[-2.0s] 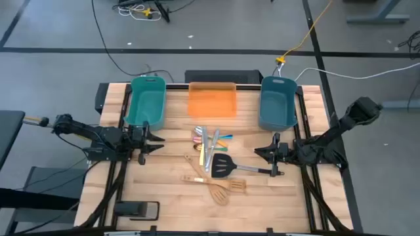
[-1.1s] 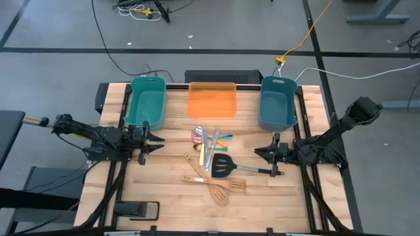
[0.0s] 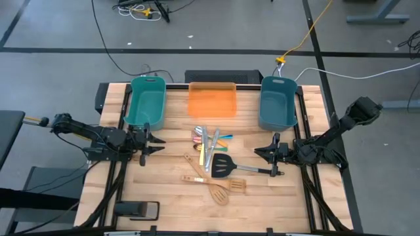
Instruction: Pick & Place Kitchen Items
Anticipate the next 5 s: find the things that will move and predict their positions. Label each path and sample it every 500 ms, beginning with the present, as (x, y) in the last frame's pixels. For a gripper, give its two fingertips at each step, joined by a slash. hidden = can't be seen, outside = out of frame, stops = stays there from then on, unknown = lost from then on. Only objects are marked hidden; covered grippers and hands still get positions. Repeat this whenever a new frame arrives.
robot's left gripper: (166, 143)/(165, 148) (166, 143)/(165, 148) (166, 142)/(165, 147) (167, 138)/(166, 143) (176, 142)/(176, 146) (195, 149)/(195, 154) (198, 154)/(197, 160) stops
robot's right gripper: (254, 152)/(254, 150) (254, 152)/(254, 150) (254, 152)/(254, 150) (256, 150)/(256, 148) (259, 146)/(259, 144) (243, 164)/(243, 161) (246, 170)/(246, 168) (245, 171)/(246, 166) (243, 170)/(245, 162) stops

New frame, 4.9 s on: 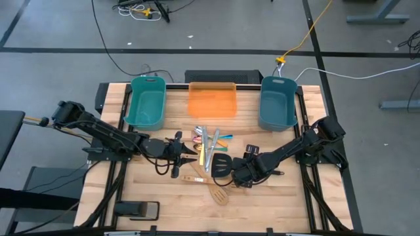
black slotted spatula: (244, 168) (244, 168) (244, 168) (250, 163) (266, 132) (281, 100) (288, 87) (288, 85) (284, 83) (283, 85) (282, 88)
robot's right gripper: (242, 168)/(244, 160) (241, 170)/(243, 161) (243, 168)/(244, 165) (246, 165)/(247, 162) (258, 140)/(260, 136) (277, 96)/(281, 95) (286, 80)/(290, 80) (287, 79)/(290, 79) (281, 80)/(284, 80) (282, 82)/(285, 82) (280, 86)/(283, 86)

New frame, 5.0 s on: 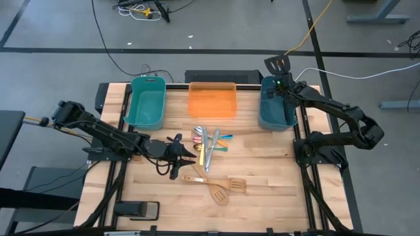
robot's right gripper: (280, 86)/(283, 86) (278, 87)/(285, 86) (269, 86)/(273, 85) (242, 112)/(243, 110) (235, 152)/(234, 148) (223, 182)/(223, 178) (218, 186)/(218, 182) (216, 184)/(215, 180) stops

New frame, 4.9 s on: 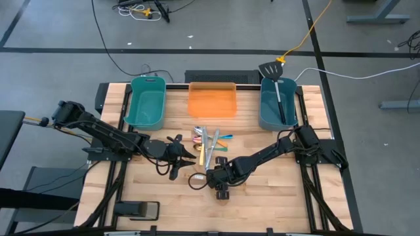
robot's right gripper: (215, 185)/(215, 178) (214, 180)/(215, 173) (215, 175)/(215, 175) (215, 177)/(215, 175) (214, 178)/(214, 173) (213, 174)/(214, 169) (215, 174)/(215, 169) (214, 175)/(214, 169) stops

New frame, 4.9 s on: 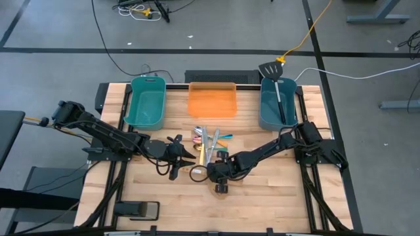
wooden turner with white label: (214, 176) (217, 174) (219, 172) (222, 169) (237, 149) (252, 126) (266, 104) (273, 96) (277, 95) (276, 97) (274, 98)
robot's right gripper: (214, 178)/(214, 171) (217, 176)/(217, 170) (218, 175)/(218, 171) (221, 171)/(221, 166) (233, 152)/(235, 148) (251, 127)/(254, 123) (266, 104)/(270, 102) (274, 93)/(278, 91) (277, 97)/(281, 96) (274, 100)/(278, 100) (271, 100)/(280, 99)

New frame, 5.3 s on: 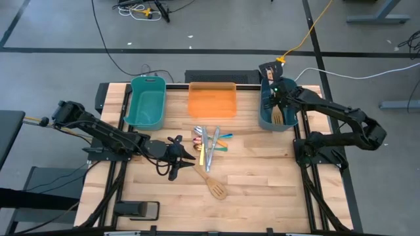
robot's left gripper: (195, 160)/(195, 164) (195, 160)/(195, 165) (194, 166)/(193, 171) (200, 171)/(198, 176) (204, 174)/(201, 178) (204, 175)/(201, 178) (205, 173)/(202, 177) (208, 174)/(203, 180) stops
robot's right gripper: (270, 99)/(277, 97) (253, 109)/(256, 107) (242, 128)/(243, 124) (236, 133)/(237, 129) (230, 139)/(231, 134) stops

